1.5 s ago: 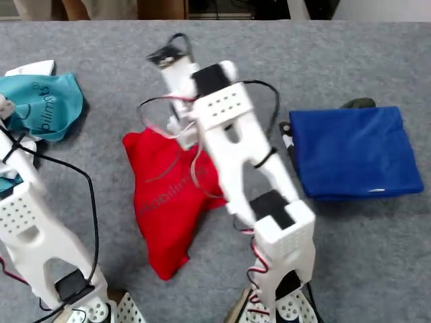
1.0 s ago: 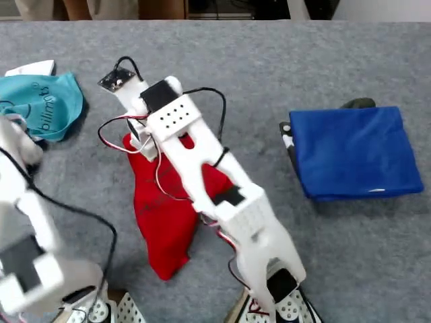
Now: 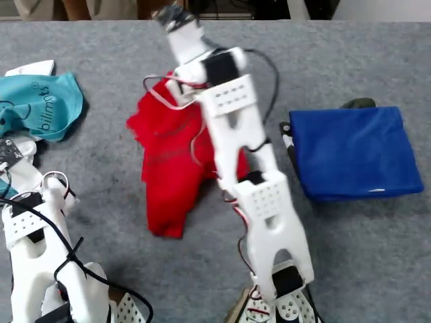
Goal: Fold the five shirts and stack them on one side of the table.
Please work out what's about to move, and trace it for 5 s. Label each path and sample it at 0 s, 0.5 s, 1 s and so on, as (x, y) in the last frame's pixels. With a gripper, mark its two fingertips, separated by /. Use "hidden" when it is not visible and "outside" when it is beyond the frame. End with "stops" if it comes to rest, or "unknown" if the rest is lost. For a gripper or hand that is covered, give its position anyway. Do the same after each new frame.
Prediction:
red t-shirt: (187, 148) (201, 161) (215, 174) (227, 185) (229, 183) (229, 183) (228, 183) (228, 183) (229, 181) (230, 171) (231, 160)
left gripper: (56, 206)/(72, 198) (59, 203)/(76, 194) (62, 199)/(79, 191) (73, 187)/(90, 179) (160, 173)/(180, 166) (162, 188)/(185, 185) (115, 181)/(134, 176) (109, 187)/(127, 182) (149, 185)/(169, 181) (154, 168)/(173, 162) (160, 151)/(177, 142)
right gripper: (180, 89)/(185, 86) (210, 132)/(216, 130) (240, 175)/(246, 173) (262, 215)/(277, 211) (296, 180)/(318, 180) (304, 165)/(326, 168) (294, 171)/(316, 173) (262, 167)/(283, 165) (242, 149)/(259, 145) (258, 122)/(271, 121) (275, 95)/(282, 97)

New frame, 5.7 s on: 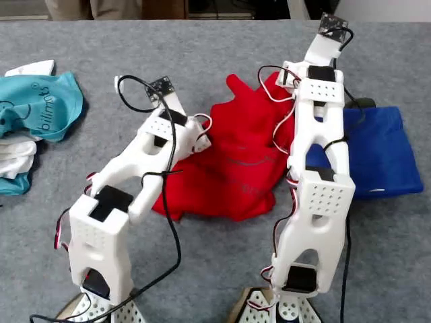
red t-shirt: (231, 155) (224, 153) (201, 146) (178, 139) (164, 135) (164, 135) (164, 135) (163, 140) (163, 147) (160, 152) (160, 159)
left gripper: (195, 152)/(199, 149) (181, 145)/(186, 141) (144, 130)/(148, 127) (106, 116)/(111, 112) (97, 113)/(103, 109) (130, 128)/(141, 124) (163, 143)/(179, 139) (175, 171)/(189, 169) (173, 206)/(181, 208) (171, 227)/(176, 229) (131, 230)/(149, 229)
right gripper: (284, 85)/(289, 87) (284, 85)/(289, 87) (275, 86)/(281, 87) (267, 87)/(273, 88) (263, 93)/(272, 93) (267, 105)/(282, 104) (271, 116)/(291, 115) (277, 123)/(299, 122) (284, 125)/(307, 126) (295, 118)/(317, 121) (254, 123)/(276, 121)

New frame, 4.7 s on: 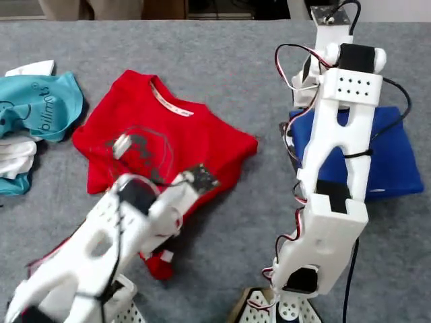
red t-shirt: (160, 157) (160, 160) (160, 160) (161, 160) (177, 175) (193, 185) (201, 189) (206, 191) (207, 191) (210, 191) (211, 191)
left gripper: (154, 248)/(161, 251) (116, 217)/(141, 214) (93, 195)/(117, 187) (69, 173)/(93, 159) (68, 160)/(90, 149) (82, 167)/(107, 149) (87, 173)/(112, 152) (89, 176)/(113, 154) (81, 157)/(93, 149) (90, 171)/(97, 168) (101, 187)/(108, 184)
right gripper: (295, 118)/(317, 120) (227, 127)/(249, 122) (224, 133)/(238, 129) (220, 138)/(228, 136) (260, 172)/(266, 171) (290, 195)/(296, 196) (302, 201)/(308, 202) (310, 202)/(316, 204) (312, 192)/(323, 195) (297, 159)/(317, 162) (257, 127)/(280, 125)

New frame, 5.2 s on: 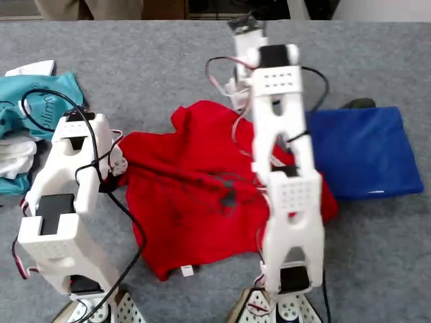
left gripper: (103, 189)/(110, 186) (98, 187)/(105, 183) (92, 184)/(100, 179) (88, 179)/(103, 167) (88, 182)/(114, 160) (92, 188)/(116, 169) (92, 192)/(116, 172) (93, 196)/(117, 178) (93, 196)/(117, 178) (91, 196)/(115, 178) (86, 195)/(110, 177)
right gripper: (238, 118)/(260, 114) (240, 132)/(255, 129) (245, 147)/(254, 145) (257, 145)/(271, 144) (258, 126)/(281, 124) (255, 122)/(277, 120) (224, 121)/(246, 117) (218, 126)/(239, 122) (218, 126)/(232, 123) (224, 123)/(230, 121) (236, 114)/(242, 113)

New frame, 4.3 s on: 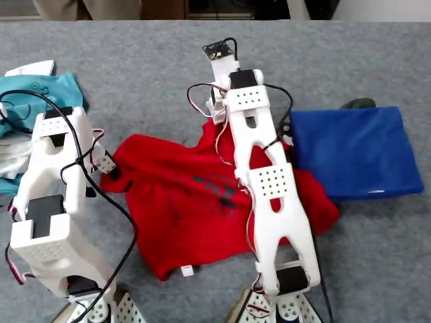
red t-shirt: (215, 194) (216, 191) (217, 189) (217, 188) (217, 188) (217, 188) (217, 188) (216, 188) (208, 172) (189, 131) (182, 87)
left gripper: (93, 196)/(117, 178) (88, 196)/(112, 177) (83, 195)/(107, 176) (80, 195)/(104, 176) (81, 191)/(104, 172) (84, 184)/(107, 165) (90, 180)/(110, 165) (97, 178)/(111, 168) (92, 150)/(100, 144) (67, 84)/(73, 80) (15, 63)/(24, 61)
right gripper: (219, 126)/(225, 124) (231, 118)/(237, 116) (243, 109)/(249, 109) (250, 104)/(256, 104) (250, 104)/(256, 104) (250, 104)/(256, 104) (250, 104)/(256, 104) (250, 104)/(256, 104) (254, 81)/(260, 81) (263, 24)/(270, 24) (306, 3)/(319, 1)

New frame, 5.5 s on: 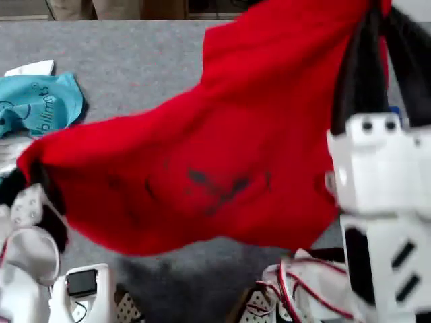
red t-shirt: (219, 151) (207, 152) (195, 153) (193, 151) (191, 149) (197, 160) (184, 153) (171, 137) (165, 132) (172, 148) (178, 163)
left gripper: (26, 168)/(35, 164) (34, 164)/(43, 160) (42, 159)/(51, 156) (27, 169)/(37, 165) (12, 179)/(24, 173) (9, 188)/(22, 182) (32, 180)/(42, 175) (37, 134)/(46, 130) (48, 116)/(55, 112) (65, 144)/(72, 140) (75, 165)/(81, 160)
right gripper: (372, 8)/(387, 9) (337, 9)/(350, 11) (301, 11)/(313, 13) (314, 12)/(327, 15) (327, 14)/(342, 17) (347, 38)/(363, 40) (265, 1)/(278, 0) (234, 1)/(244, 0) (218, 3)/(225, 1) (223, 27)/(230, 24) (226, 57)/(232, 55)

